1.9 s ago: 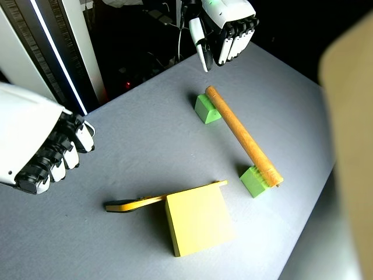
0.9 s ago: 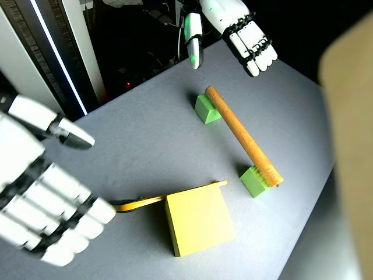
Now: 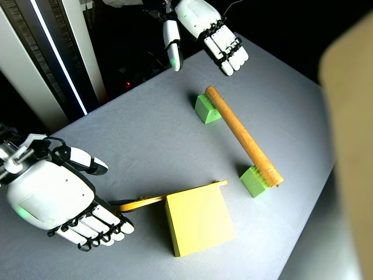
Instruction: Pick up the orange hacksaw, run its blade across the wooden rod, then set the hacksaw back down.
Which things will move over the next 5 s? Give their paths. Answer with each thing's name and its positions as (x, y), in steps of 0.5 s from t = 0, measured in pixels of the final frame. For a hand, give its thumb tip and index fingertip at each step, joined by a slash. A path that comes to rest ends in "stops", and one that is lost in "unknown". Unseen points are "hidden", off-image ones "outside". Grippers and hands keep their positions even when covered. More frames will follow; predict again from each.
orange hacksaw: (160, 199) (160, 199) (160, 199) (160, 199) (160, 199) (160, 199) (160, 199) (154, 187) (144, 177) (143, 171) (146, 162)
left robot hand: (108, 169)/(133, 229) (121, 177)/(145, 233) (133, 183)/(151, 235) (144, 181)/(159, 228) (149, 183)/(164, 227) (151, 186)/(166, 226) (148, 193)/(164, 220) (141, 187)/(152, 203) (132, 181)/(141, 192) (131, 173)/(145, 187) (133, 160)/(150, 177)
right robot hand: (177, 71)/(230, 75) (173, 72)/(223, 79) (171, 78)/(219, 87) (164, 79)/(212, 90) (158, 81)/(205, 94) (155, 82)/(202, 95) (152, 82)/(199, 96) stops

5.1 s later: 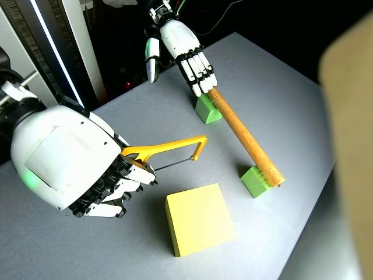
orange hacksaw: (147, 160) (165, 143) (180, 137) (214, 114) (231, 108) (244, 105) (248, 111) (246, 116) (240, 123) (236, 127) (231, 139)
left robot hand: (134, 157)/(151, 174) (152, 137)/(169, 155) (172, 128)/(193, 149) (221, 99)/(251, 112) (240, 95)/(271, 111) (256, 90)/(288, 99) (258, 98)/(288, 105) (255, 104)/(282, 116) (247, 113)/(272, 124) (241, 119)/(264, 130) (233, 133)/(252, 143)

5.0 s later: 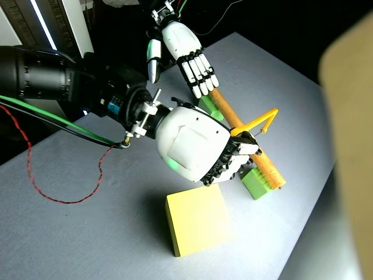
orange hacksaw: (231, 139) (233, 132) (235, 129) (225, 143) (224, 131) (189, 124) (167, 140) (156, 148) (152, 146) (149, 145) (146, 144)
left robot hand: (233, 133)/(252, 143) (234, 127)/(252, 136) (237, 124)/(255, 131) (223, 139)/(240, 146) (227, 124)/(249, 135) (182, 117)/(206, 128) (164, 132)/(182, 139) (153, 141)/(167, 146) (149, 142)/(168, 155) (146, 143)/(168, 163) (142, 146)/(168, 171)
right robot hand: (153, 83)/(199, 97) (153, 83)/(198, 97) (153, 83)/(198, 97) (153, 83)/(198, 97) (153, 82)/(198, 97) (154, 82)/(198, 97) (159, 82)/(205, 96) (163, 80)/(210, 94) (167, 77)/(218, 94) (171, 73)/(225, 93) (174, 71)/(230, 94)

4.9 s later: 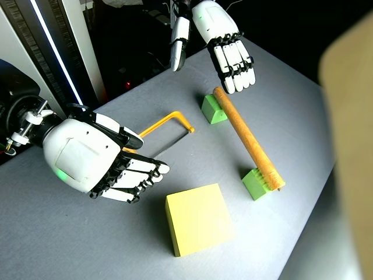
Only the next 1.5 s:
left robot hand: (143, 143)/(169, 169) (138, 154)/(165, 179) (125, 153)/(149, 192) (117, 152)/(139, 200)
right robot hand: (175, 71)/(231, 93) (171, 72)/(226, 98) (171, 77)/(217, 101) (172, 80)/(211, 103)

